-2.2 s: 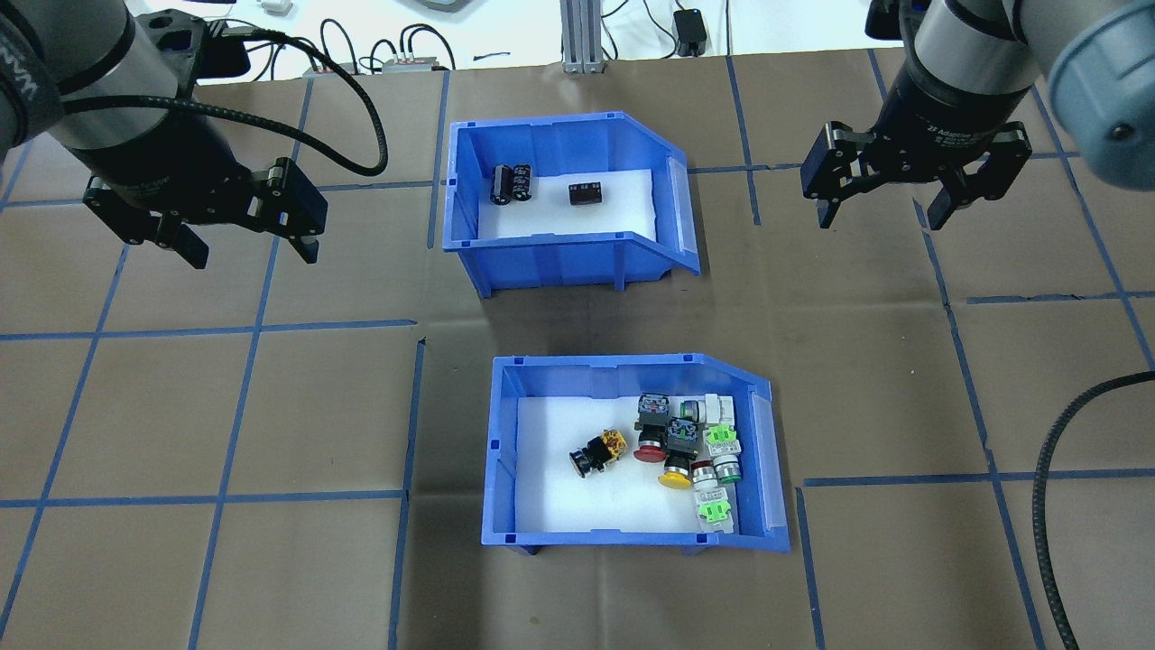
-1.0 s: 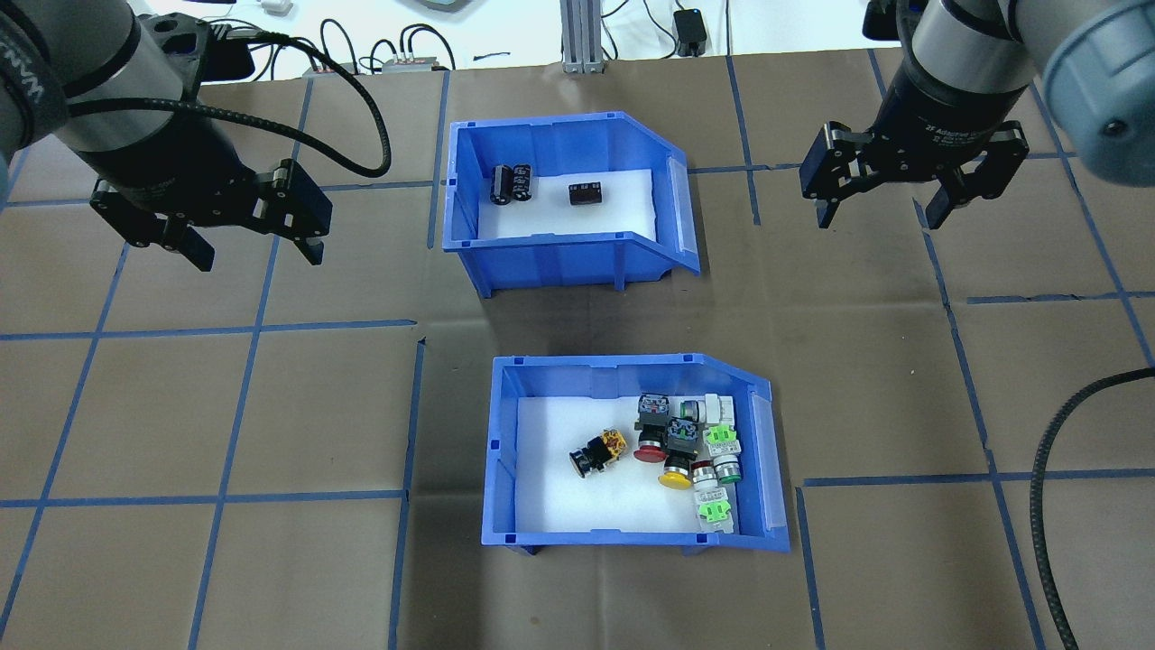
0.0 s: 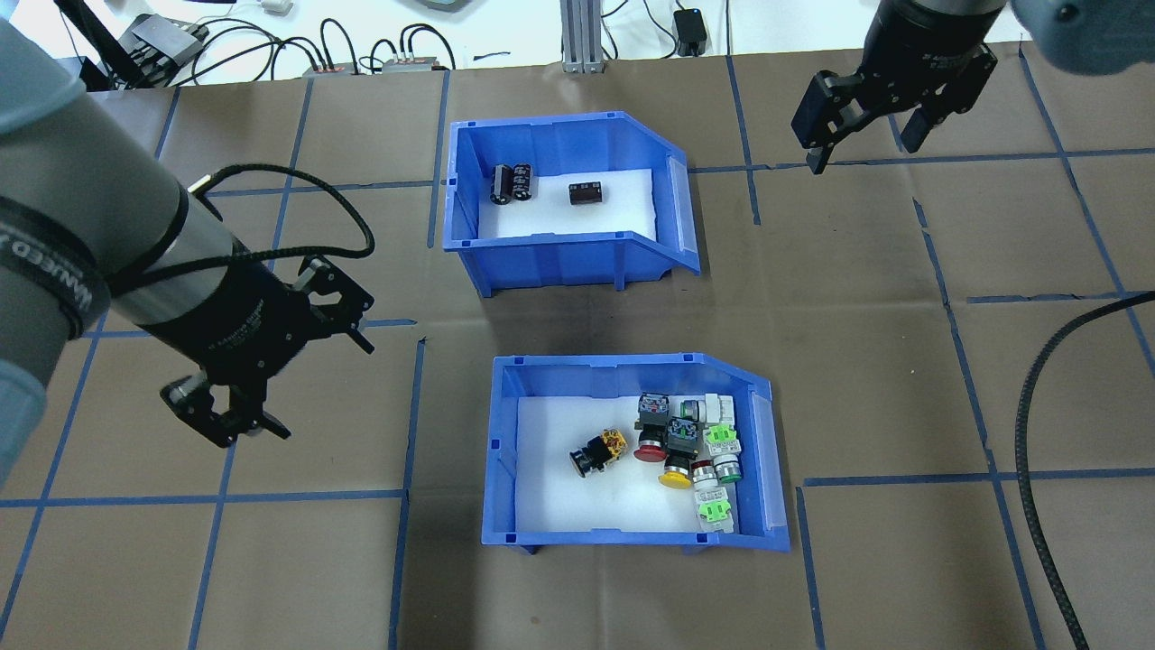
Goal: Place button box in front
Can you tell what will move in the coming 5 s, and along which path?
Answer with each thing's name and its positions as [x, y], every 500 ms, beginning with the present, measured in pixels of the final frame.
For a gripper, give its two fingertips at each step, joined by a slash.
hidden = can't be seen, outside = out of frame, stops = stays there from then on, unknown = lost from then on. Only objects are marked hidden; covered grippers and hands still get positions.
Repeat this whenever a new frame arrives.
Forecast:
blue bin with push buttons: [633, 451] [633, 451] [633, 451] [633, 451] [633, 451] [633, 451] [633, 451] [633, 453] [625, 433] [580, 374] [538, 278]
blue bin with black capacitors: [570, 202] [570, 202] [570, 202] [570, 202] [570, 202] [570, 202] [570, 202] [572, 206] [591, 187] [637, 151] [720, 109]
robot's left gripper: [286, 429]/[362, 352] [390, 546]/[421, 445] [477, 574]/[485, 476] [550, 585]/[548, 491] [582, 601]/[580, 510] [603, 590]/[598, 509] [612, 581]/[608, 528] [616, 554]/[615, 549] [618, 533]/[618, 533] [565, 467]/[565, 467] [481, 354]/[481, 354]
robot's right gripper: [815, 164]/[902, 143] [816, 141]/[870, 88] [742, 173]/[763, 109] [629, 215]/[638, 151] [555, 255]/[558, 191] [535, 289]/[535, 229] [541, 286]/[540, 257] [557, 267]/[557, 265] [576, 244]/[576, 243] [626, 203]/[626, 201] [709, 159]/[709, 158]

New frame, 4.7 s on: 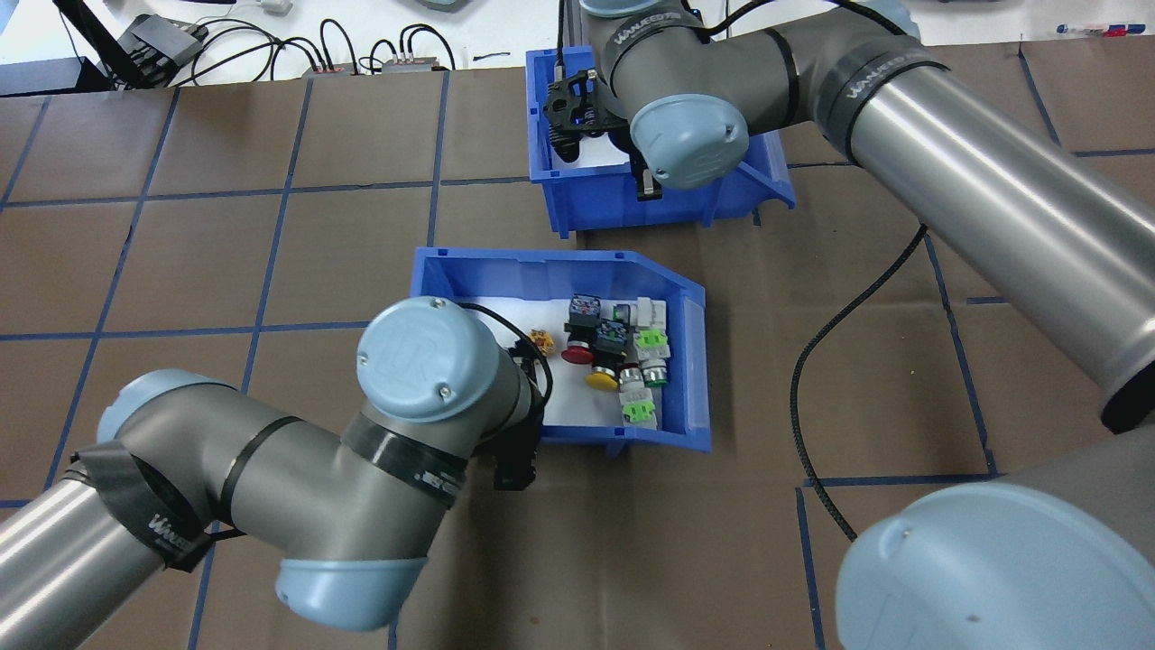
blue bin with push buttons: [558, 347] [528, 246] [522, 152] [536, 137] [581, 137] [610, 143] [606, 153] stops
blue bin with black capacitors: [657, 137] [750, 95] [845, 82] [905, 97] [960, 149] [975, 199] [956, 250] [921, 297] [852, 336] [781, 385] [722, 397]
robot's left gripper: [534, 434]/[534, 434] [478, 316]/[478, 316] [507, 216]/[507, 216] [526, 198]/[526, 198] [572, 198]/[572, 198] [608, 217]/[601, 176] [586, 222]/[579, 163] [542, 208]/[549, 146] [403, 175]/[452, 118] [267, 181]/[359, 153] [224, 222]/[331, 216]
robot's right gripper: [649, 189]/[648, 188] [742, 146]/[742, 145] [847, 127]/[846, 125] [916, 140]/[915, 138] [970, 203]/[969, 202] [976, 266]/[976, 264] [969, 325]/[968, 323] [952, 378]/[951, 375] [866, 422]/[866, 420] [789, 474]/[789, 472] [720, 484]/[720, 482]

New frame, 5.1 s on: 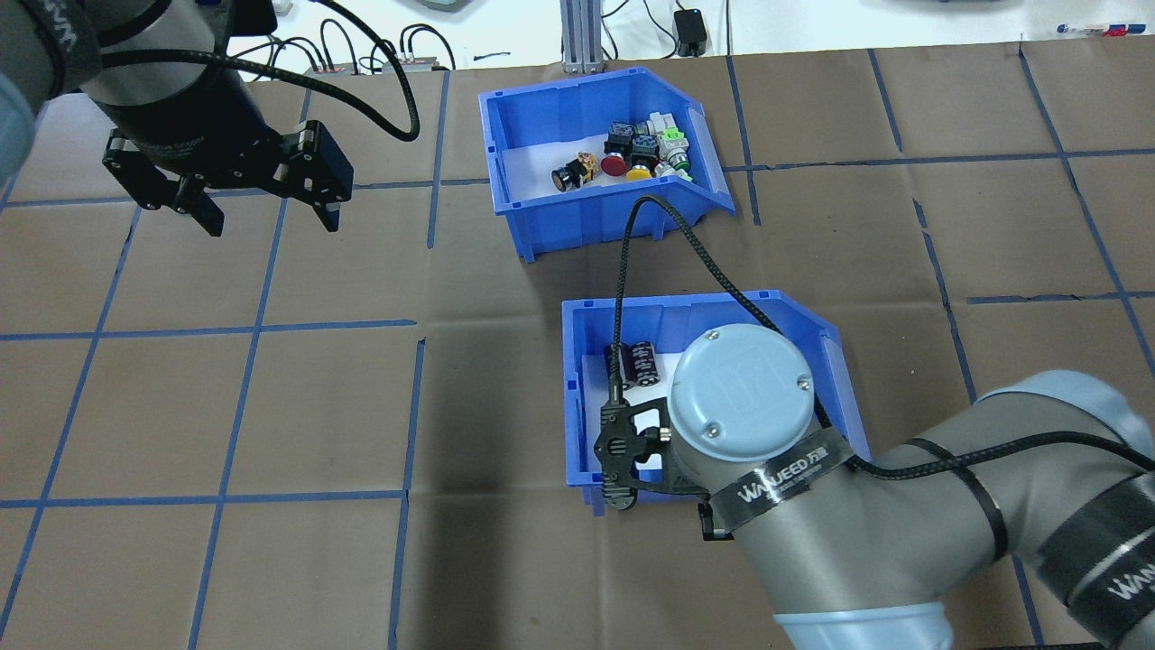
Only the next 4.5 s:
blue bin with black capacitors: [711, 399] [679, 392] [658, 394] stops
robot's right gripper: [707, 483]/[707, 481] [674, 476]/[674, 474] [649, 492]/[647, 458] [637, 524]/[638, 443] [650, 517]/[654, 432] [701, 427]/[721, 345] [800, 299]/[856, 233] [837, 236]/[926, 210] [814, 180]/[909, 180] [804, 174]/[900, 175]

